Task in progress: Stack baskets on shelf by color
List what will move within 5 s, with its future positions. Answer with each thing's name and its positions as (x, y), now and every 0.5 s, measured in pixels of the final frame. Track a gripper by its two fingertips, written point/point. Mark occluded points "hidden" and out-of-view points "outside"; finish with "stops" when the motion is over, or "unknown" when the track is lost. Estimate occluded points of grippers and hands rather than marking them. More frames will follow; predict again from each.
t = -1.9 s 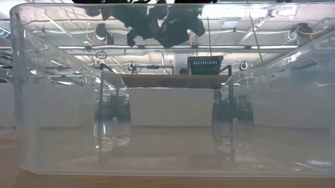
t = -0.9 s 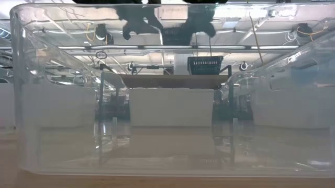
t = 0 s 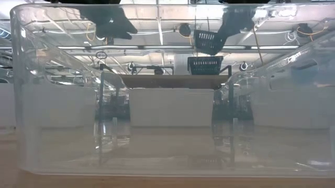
dark perforated basket: (208, 42) (206, 47) (206, 58) (207, 60) (207, 60) (207, 63) (207, 65) stops
robot's left gripper: (132, 37)/(138, 32) (132, 36)/(136, 32) (132, 37)/(136, 33) (118, 55)/(123, 53) (121, 51)/(127, 48) (125, 47)/(130, 44) (125, 52)/(129, 49) (125, 51)/(130, 49) (131, 50)/(131, 47) (143, 43)/(143, 43) (143, 43)/(145, 41)
robot's right gripper: (215, 40)/(215, 40) (211, 45)/(211, 45) (211, 50)/(211, 50) (217, 28)/(217, 30) (213, 43)/(213, 43) (214, 48)/(214, 47) (212, 20)/(212, 20) (206, 45)/(207, 44) (210, 35)/(209, 35) (211, 41)/(209, 38) (201, 73)/(194, 65)

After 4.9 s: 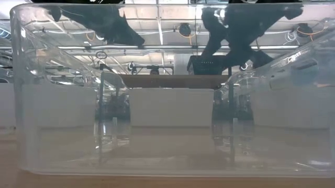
white plastic bin: (172, 107) (172, 107) (174, 107) (180, 103) (181, 88) (176, 55) (159, 12) (155, 32) (159, 51) (163, 58) (166, 63)
robot's left gripper: (143, 42)/(145, 41) (142, 45)/(144, 44) (140, 48)/(143, 47) (141, 47)/(144, 46) (141, 47)/(144, 45) (132, 38)/(137, 36) (102, 5)/(108, 0) (100, 7)/(105, 4) (100, 11)/(105, 8) (102, 15)/(108, 12) (102, 15)/(108, 13)
robot's right gripper: (205, 73)/(198, 65) (213, 72)/(205, 70) (216, 98)/(209, 95) (218, 110)/(211, 106) (213, 105)/(213, 105) (227, 28)/(227, 28) outside (149, 26)/(149, 26) (153, 47)/(153, 47) (156, 54)/(156, 54) (157, 55)/(157, 55)

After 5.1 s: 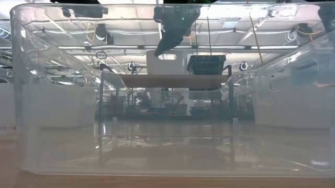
white plastic bin: (295, 108) (295, 108) (295, 108) (295, 108) (295, 108) (295, 108) (295, 108) (283, 108) (259, 108) (242, 108) (242, 108)
robot's left gripper: (102, 15)/(108, 13) (102, 13)/(108, 11) (105, 12)/(110, 10) (113, 17)/(118, 14) stops
robot's right gripper: (157, 54)/(157, 55) (164, 18)/(165, 19) (223, 25)/(220, 26) (265, 43)/(258, 43) (314, 56)/(309, 60) (301, 80)/(297, 84) (324, 100)/(315, 101) (259, 86)/(258, 87) (223, 61)/(222, 65) (248, 66)/(237, 63) (276, 91)/(263, 89)

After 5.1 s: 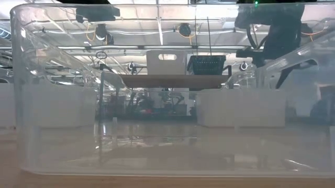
white plastic bin: (242, 108) (241, 105) (226, 78) (189, 14) (189, 7) (185, 10) (176, 24) (175, 32) (173, 34) (174, 39) (173, 47)
robot's left gripper: (115, 18)/(120, 14) (115, 18)/(120, 14) (115, 18)/(120, 14) (115, 18)/(121, 14) (115, 17)/(120, 14) (110, 14)/(115, 10) (107, 14)/(112, 10) stops
robot's right gripper: (275, 91)/(263, 89) (280, 108)/(273, 107) (272, 84)/(272, 84) outside outside outside (176, 29)/(176, 29) (174, 34)/(174, 34) (173, 34)/(173, 34) (174, 41)/(174, 41) (175, 36)/(175, 36)

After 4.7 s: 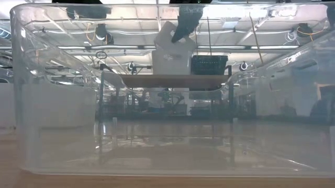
white plastic bin: (174, 42) (172, 50) (171, 52) (171, 52) (171, 52) (172, 50) (172, 48) (171, 51) (170, 54) (170, 57) (170, 57)
robot's left gripper: (107, 16)/(111, 13) (107, 15)/(111, 12) (107, 16)/(111, 13) (107, 16)/(111, 13) (107, 16)/(111, 13) (107, 15)/(112, 12) (107, 15)/(112, 12) (107, 15)/(112, 12) (107, 15)/(112, 12) (103, 12)/(108, 8) (98, 7)/(103, 3)
robot's right gripper: (175, 41)/(175, 41) (181, 38)/(181, 38) (179, 36)/(179, 37) (181, 39)/(181, 41) (182, 44)/(182, 44) (181, 36)/(181, 36) (181, 34)/(181, 34) (179, 41)/(179, 41) (174, 41)/(174, 41) outside/(167, 2) (110, 50)/(108, 46)

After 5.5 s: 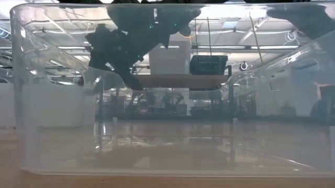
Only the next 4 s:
white plastic bin: (46, 105) (67, 91) (104, 41) (148, 12) (172, 22) (177, 30) (174, 37) (172, 41) (172, 41)
robot's left gripper: (98, 7)/(103, 4) (98, 9)/(103, 6) (98, 9)/(103, 6) (98, 9)/(103, 5) (98, 8)/(103, 5) (99, 7)/(104, 4) (101, 8)/(106, 5) (101, 12)/(105, 8) (100, 16)/(105, 12)
robot's right gripper: (89, 93)/(83, 85) (97, 100)/(93, 96) (125, 23)/(125, 23) outside (171, 13)/(171, 13) (173, 17)/(173, 17) (172, 16)/(173, 17) (174, 16)/(174, 20) (176, 40)/(177, 42)

